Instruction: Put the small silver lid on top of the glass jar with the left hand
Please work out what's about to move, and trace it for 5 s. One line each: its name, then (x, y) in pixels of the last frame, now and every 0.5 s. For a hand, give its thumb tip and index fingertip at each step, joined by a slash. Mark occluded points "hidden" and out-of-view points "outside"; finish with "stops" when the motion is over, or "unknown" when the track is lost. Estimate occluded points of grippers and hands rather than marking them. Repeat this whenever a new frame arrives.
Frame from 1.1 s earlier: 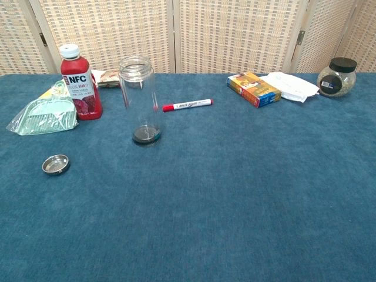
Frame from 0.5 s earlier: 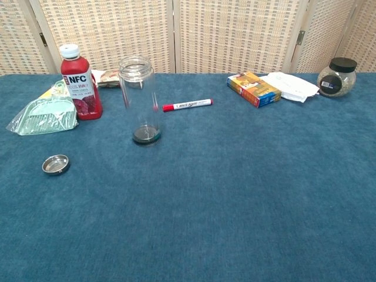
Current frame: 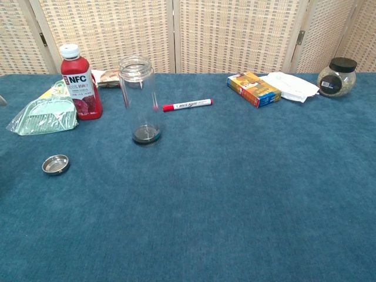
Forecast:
small silver lid: (56, 164) (56, 164) (56, 164) (56, 164) (56, 164) (56, 164) (56, 153) (65, 109) (82, 75) (99, 55) (120, 55)
left robot hand: (0, 130)/(6, 105) (16, 153)/(33, 131) (37, 163)/(44, 148) (49, 164)/(50, 154) (56, 162)/(53, 158) (58, 161)/(54, 157) (59, 148)/(54, 146) (68, 102)/(63, 99) (85, 65)/(80, 63) (102, 45)/(98, 42) (125, 45)/(121, 43)

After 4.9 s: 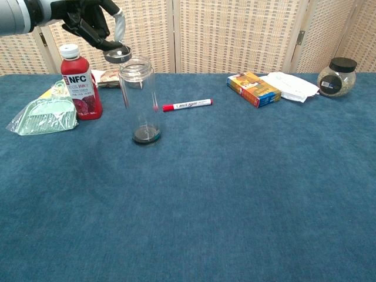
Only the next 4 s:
small silver lid: (117, 55) (132, 57) (135, 56) (134, 59) (133, 62) (135, 69) stops
left robot hand: (122, 45)/(118, 42) (135, 48)/(130, 45) (138, 47)/(133, 45) (135, 51)/(131, 48) (134, 48)/(132, 47) (131, 37)/(139, 44) (122, 30)/(135, 33) (82, 34)/(97, 36) (27, 55)/(42, 52)

